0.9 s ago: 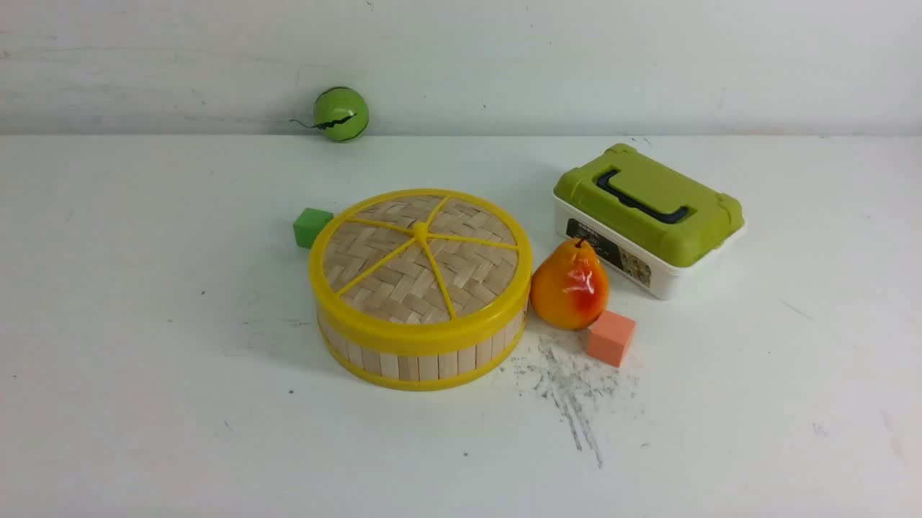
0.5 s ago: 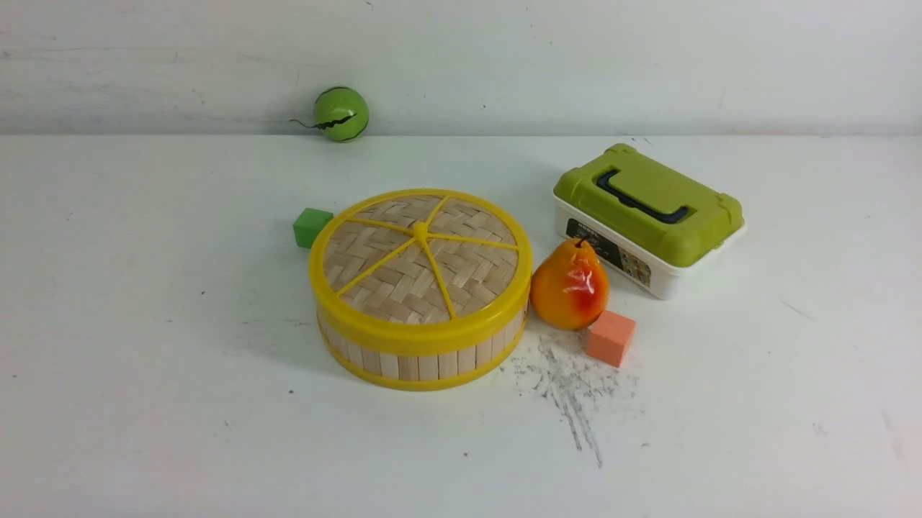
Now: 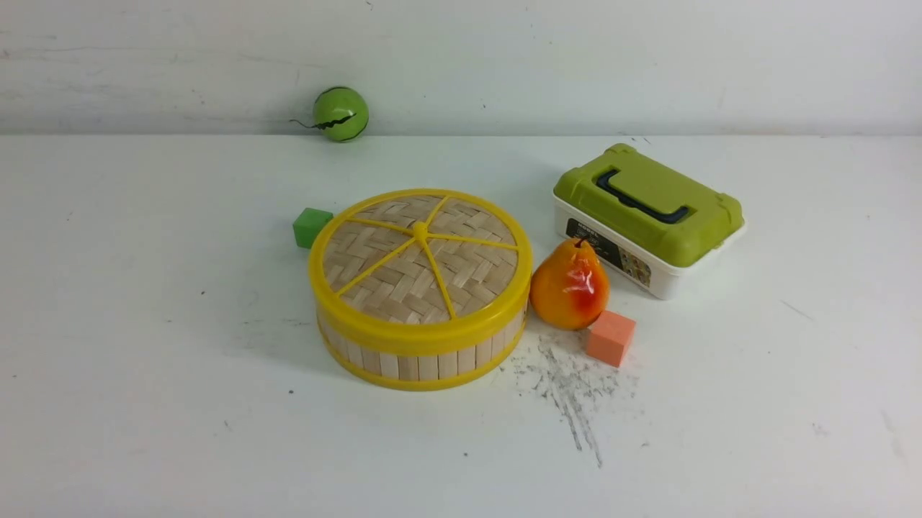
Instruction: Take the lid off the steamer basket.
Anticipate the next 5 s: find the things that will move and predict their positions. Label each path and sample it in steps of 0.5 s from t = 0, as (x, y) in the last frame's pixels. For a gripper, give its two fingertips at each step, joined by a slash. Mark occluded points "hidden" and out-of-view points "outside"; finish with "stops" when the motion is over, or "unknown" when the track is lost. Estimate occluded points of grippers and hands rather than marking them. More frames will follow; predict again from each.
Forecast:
woven bamboo steamer lid with yellow rim: (421, 266) (421, 266) (421, 266) (421, 266) (421, 266) (421, 266) (421, 266) (400, 236) (366, 187) (265, 120) (215, 251)
robot's left gripper: outside (64, 498)/(70, 498) outside outside (267, 212)/(267, 212) (402, 147)/(402, 147) (433, 175)/(458, 180) (438, 197)/(463, 202) (443, 200)/(454, 202) (237, 24)/(253, 28) (173, 225)/(186, 223)

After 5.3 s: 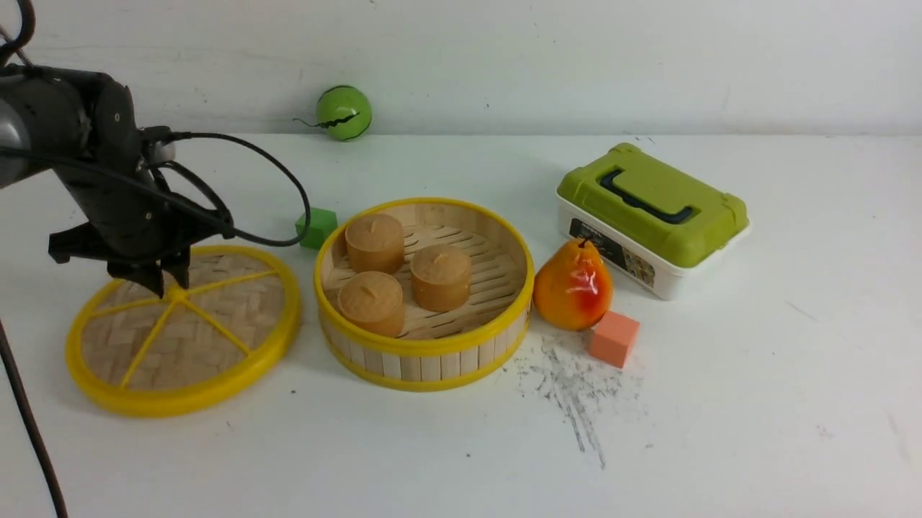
robot's left gripper: (197, 260)/(218, 256) (77, 16)/(77, 16) outside outside outside outside outside stops

